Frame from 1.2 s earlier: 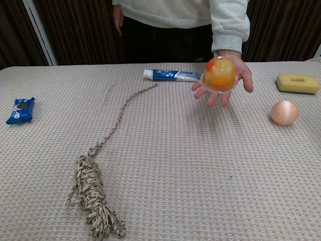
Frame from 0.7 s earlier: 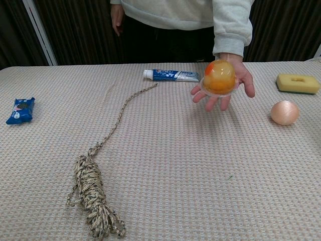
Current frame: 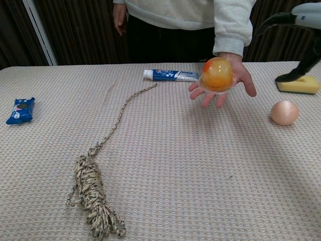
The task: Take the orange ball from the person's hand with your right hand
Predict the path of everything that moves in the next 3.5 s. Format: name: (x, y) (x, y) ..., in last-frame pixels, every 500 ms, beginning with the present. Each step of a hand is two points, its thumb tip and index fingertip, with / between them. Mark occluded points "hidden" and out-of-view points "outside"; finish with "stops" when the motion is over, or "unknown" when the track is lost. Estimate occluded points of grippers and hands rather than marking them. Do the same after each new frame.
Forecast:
orange jelly cup: (217, 75) (214, 74) (213, 74) (212, 68) (245, 60) (306, 81) (316, 129) (308, 148)
robot hand: (276, 80)/(256, 35) (220, 83)/(208, 50) (213, 81)/(205, 55) (209, 78)/(202, 54) (242, 71)/(235, 41) (305, 93)/(298, 61) (320, 129)/(309, 100) (320, 133)/(300, 99)
human hand on the right: (253, 96)/(219, 107) (249, 95)/(214, 105) (249, 94)/(213, 105) (245, 94)/(208, 104) (241, 96)/(204, 104) (242, 97)/(206, 106) stops

